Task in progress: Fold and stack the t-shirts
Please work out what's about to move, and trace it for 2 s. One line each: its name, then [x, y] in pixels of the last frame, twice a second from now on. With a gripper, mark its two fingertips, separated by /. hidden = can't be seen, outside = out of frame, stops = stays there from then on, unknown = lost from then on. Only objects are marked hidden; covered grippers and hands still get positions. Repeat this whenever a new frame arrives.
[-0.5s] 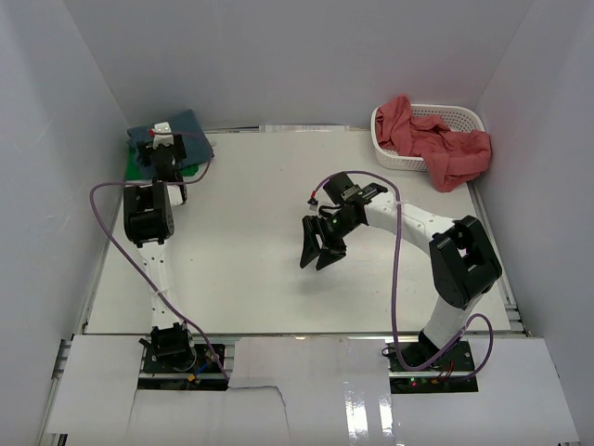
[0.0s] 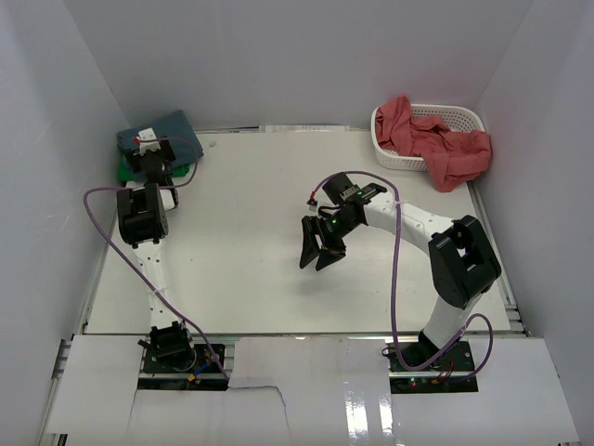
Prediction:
robot's left gripper: [135, 151]/[158, 143] [131, 155]/[153, 143] [133, 152]/[154, 141] [120, 127]/[144, 114] [131, 176]/[157, 160]

